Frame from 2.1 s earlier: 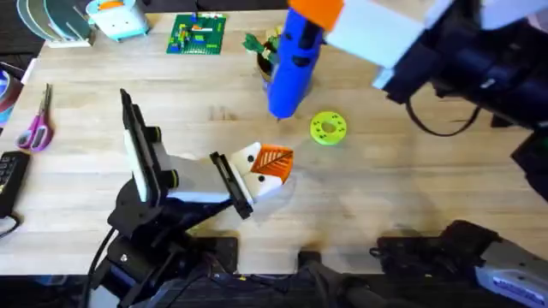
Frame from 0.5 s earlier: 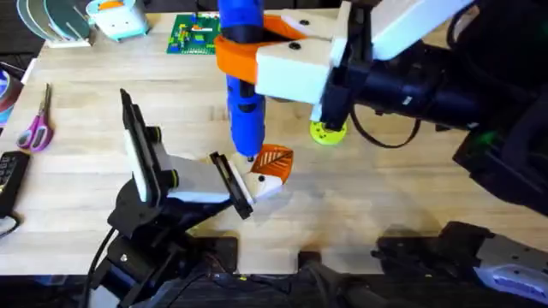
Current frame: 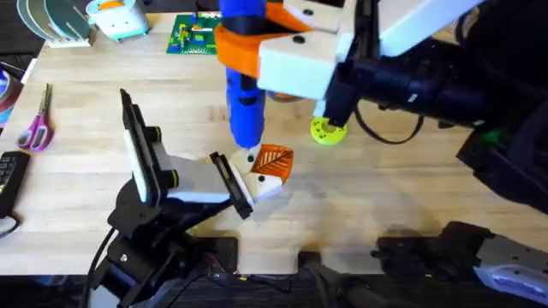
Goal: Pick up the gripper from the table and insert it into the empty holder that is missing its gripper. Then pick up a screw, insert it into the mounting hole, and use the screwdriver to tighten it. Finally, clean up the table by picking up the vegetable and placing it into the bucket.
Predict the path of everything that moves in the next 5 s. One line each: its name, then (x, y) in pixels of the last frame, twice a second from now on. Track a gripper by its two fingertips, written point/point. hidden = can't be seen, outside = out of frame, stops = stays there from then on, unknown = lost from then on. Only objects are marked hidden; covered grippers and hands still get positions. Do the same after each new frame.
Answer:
blue electric screwdriver: (245, 67) (385, 64) (463, 119) (459, 147) (462, 155) stops
right gripper: (215, 31)/(228, 9) (365, 43)/(380, 24) (450, 99)/(473, 94) (442, 126)/(464, 120) (430, 132)/(497, 122) (419, 139)/(498, 126) (423, 142)/(462, 118) (430, 143)/(418, 107) (434, 126)/(440, 108) (436, 125)/(444, 114) (432, 139)/(445, 123)

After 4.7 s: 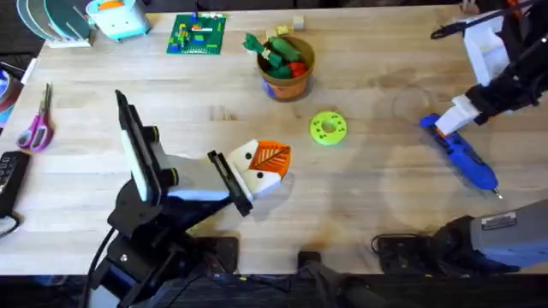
blue electric screwdriver: (460, 153) (460, 153) (460, 153) (460, 153) (461, 152) (462, 151) (459, 150) (465, 137) (480, 92) (421, 48) (323, 55)
right gripper: (435, 133)/(444, 120) (430, 144)/(446, 125) (427, 145)/(449, 125) (426, 144)/(450, 125) (427, 142)/(453, 125) (433, 138)/(455, 126) (432, 134)/(454, 126) (443, 118)/(466, 110) (464, 72)/(489, 62) (417, 25)/(441, 10) (307, 27)/(326, 6)

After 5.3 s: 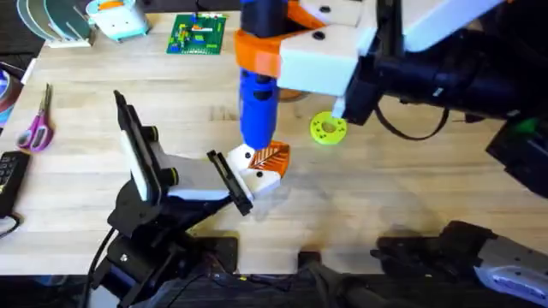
blue electric screwdriver: (260, 67) (228, 77) (222, 79) (223, 81) (218, 66) (285, 41) hidden (403, 97) (402, 93) (401, 86) (401, 85)
left gripper: (288, 144)/(289, 147) (288, 144)/(289, 147) (288, 144)/(289, 147) (288, 144)/(289, 147) (288, 144)/(289, 147) (288, 144)/(289, 147) (288, 144)/(289, 147) (288, 144)/(289, 147) (283, 138)/(295, 154) (276, 129)/(304, 165) (250, 121)/(289, 155)
right gripper: (235, 36)/(250, 10) (200, 70)/(216, 32) (193, 77)/(209, 36) (196, 80)/(210, 39) (189, 67)/(205, 24) (259, 33)/(276, 7) (349, 42)/(360, 27) (386, 84)/(392, 69) (383, 96)/(392, 76) (376, 87)/(392, 60) (376, 66)/(396, 41)

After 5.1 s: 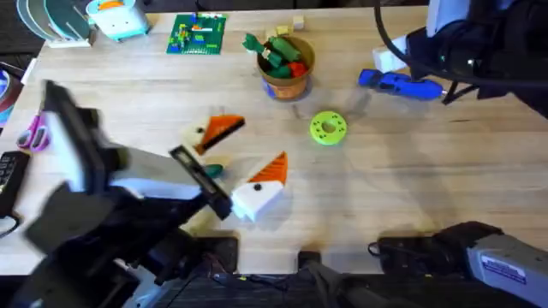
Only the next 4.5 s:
green toy cucumber: (203, 174) hidden hidden hidden (203, 174) (203, 174) hidden hidden (297, 66) (298, 66)
left gripper: (244, 120)/(285, 151) (197, 123)/(243, 155) (194, 143)/(230, 173) (193, 151)/(224, 179) (192, 156)/(219, 182) (196, 163)/(213, 180) (205, 107)/(215, 118) (240, 49)/(253, 56) (256, 42)/(296, 47) (244, 40)/(304, 46)
right gripper: (377, 62)/(397, 38) (375, 59)/(391, 38) (375, 60)/(391, 39) (375, 61)/(391, 40) (375, 61)/(391, 41) (375, 64)/(391, 44) (390, 55)/(426, 35) (399, 58)/(461, 31) (395, 66)/(467, 35) (392, 74)/(461, 45)

